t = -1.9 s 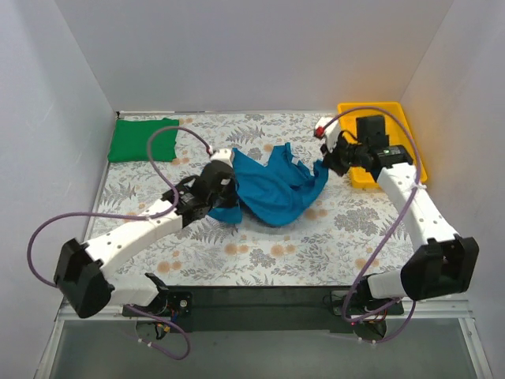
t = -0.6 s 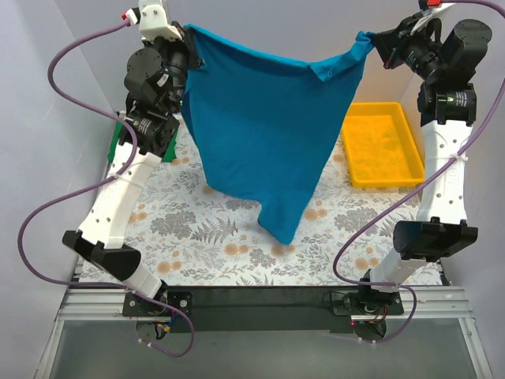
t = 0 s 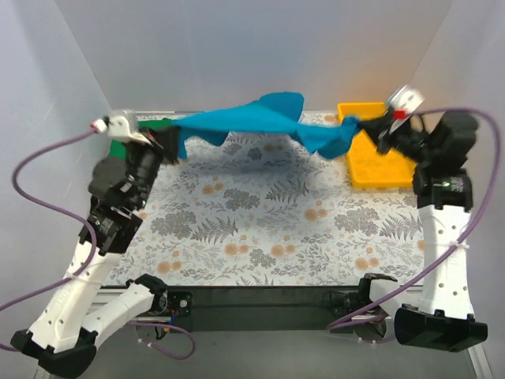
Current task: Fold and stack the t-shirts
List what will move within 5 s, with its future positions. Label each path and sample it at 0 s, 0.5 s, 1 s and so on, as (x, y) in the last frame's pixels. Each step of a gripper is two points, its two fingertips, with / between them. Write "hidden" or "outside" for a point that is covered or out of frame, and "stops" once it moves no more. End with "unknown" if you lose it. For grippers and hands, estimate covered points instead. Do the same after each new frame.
teal t-shirt: (267, 124) (272, 202) (273, 208) stops
robot's left gripper: (179, 124)/(181, 124) (213, 241)/(215, 241) (204, 258)/(221, 252) (202, 232)/(220, 224) (188, 243)/(204, 231) (193, 250)/(198, 245) (211, 229)/(214, 228) (206, 227)/(216, 220) (199, 272)/(207, 263) (204, 269)/(209, 263) (203, 260)/(204, 259)
robot's right gripper: (357, 121)/(357, 121) (341, 226)/(341, 226) (348, 237)/(353, 215) (336, 212)/(343, 202) (334, 219)/(342, 210) stops

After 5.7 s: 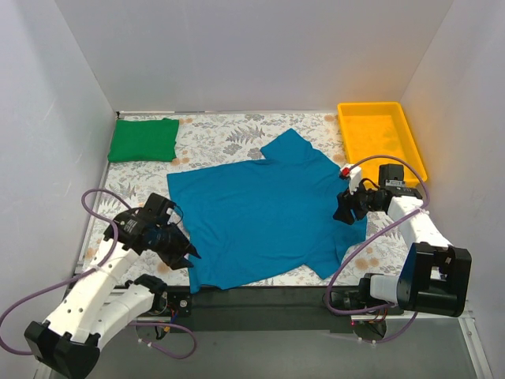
robot's left gripper: (193, 264)/(199, 257) (199, 226)/(216, 216) (188, 207)/(210, 203) (186, 204)/(209, 201) (185, 204)/(208, 201) (185, 204)/(208, 201) (184, 207)/(209, 202) (174, 203)/(195, 190) (166, 203)/(186, 188) (166, 197)/(184, 180) (166, 197)/(182, 180)
robot's right gripper: (333, 217)/(342, 207) (343, 226)/(352, 215) (345, 237)/(355, 228) (345, 237)/(350, 233) (367, 238)/(367, 238) (377, 256)/(388, 244) (331, 224)/(338, 211) (315, 219)/(320, 207) (318, 210)/(324, 198) stops

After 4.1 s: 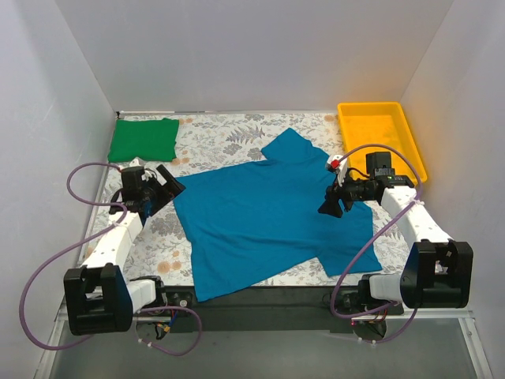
robot's left gripper: (165, 202)/(184, 186) (167, 196)/(184, 179) (165, 197)/(181, 181) (167, 183)/(177, 173) (168, 181)/(174, 176) (173, 179)/(178, 176) (173, 179)/(175, 178) (163, 182)/(173, 176) (171, 182)/(178, 178) (176, 180)/(178, 179) (174, 180)/(176, 179)

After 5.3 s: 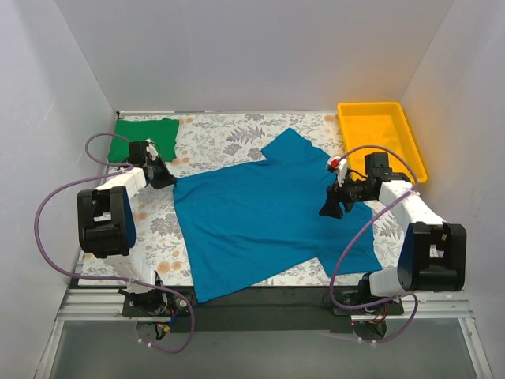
robot's left gripper: (174, 182)/(176, 181) (176, 184)/(178, 183) (177, 183)/(178, 183) (177, 184)/(178, 183) (177, 184)/(178, 183) (177, 184)/(179, 183) (177, 184)/(179, 183) (178, 184)/(179, 183) (178, 185)/(179, 184) (175, 176)/(177, 175) (171, 161)/(172, 160)
robot's right gripper: (319, 212)/(325, 201) (300, 131)/(309, 126) (295, 133)/(305, 132) (297, 136)/(301, 136) (305, 145)/(305, 145) (311, 146)/(316, 146) (309, 139)/(315, 139) (307, 138)/(312, 138) (308, 139)/(308, 139) (308, 136)/(308, 136) (319, 124)/(319, 124)

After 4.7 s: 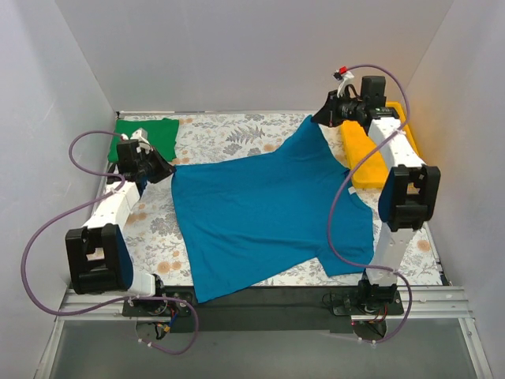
teal t-shirt: (273, 211) (268, 204) (289, 165) (301, 150) (296, 187) (267, 217) (250, 199) (246, 172) (250, 196) (255, 220) (255, 220)
robot's left gripper: (173, 169)/(175, 168) (167, 149)/(169, 148) (144, 104)/(146, 103) (106, 82)/(108, 82) (145, 121)/(147, 121) (172, 176)/(174, 175) (161, 154)/(163, 153) (124, 94)/(125, 93) (68, 83)/(69, 83) (162, 148)/(163, 147) (173, 160)/(174, 159)
robot's right gripper: (312, 119)/(312, 119) (331, 116)/(331, 116) (406, 58)/(406, 58) (484, 44)/(484, 44) (399, 55)/(399, 55) (312, 143)/(312, 143) (315, 119)/(315, 119) (379, 44)/(379, 44) (482, 44)/(482, 44) (342, 110)/(342, 110) (322, 134)/(322, 134)

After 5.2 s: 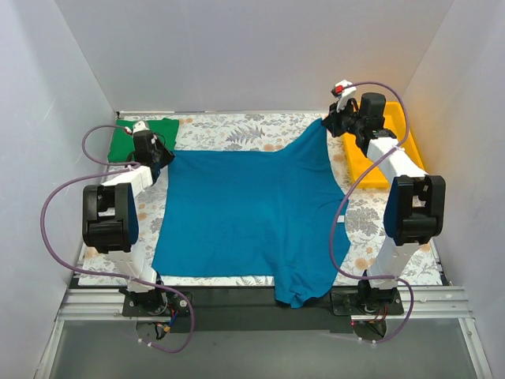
teal t-shirt: (255, 213) (256, 201) (256, 201) (256, 202) (256, 204) (256, 207) (256, 208) (256, 210) (256, 213) stops
robot's left gripper: (170, 154)/(171, 153) (167, 137)/(168, 136) (168, 142)/(169, 141) (169, 143)/(170, 142) (170, 146)/(172, 146) (170, 150)/(172, 149) (169, 151)/(171, 150) (171, 150)/(172, 150) (169, 149)/(170, 148) (168, 148)/(169, 147) (169, 155)/(170, 155)
robot's right gripper: (323, 122)/(323, 122) (324, 111)/(324, 111) (320, 120)/(320, 120) (311, 131)/(311, 131) (318, 124)/(318, 124) (319, 140)/(319, 140) (320, 147)/(320, 147) (320, 151)/(320, 151) (321, 158)/(321, 158) (322, 164)/(322, 164) (322, 169)/(322, 169)

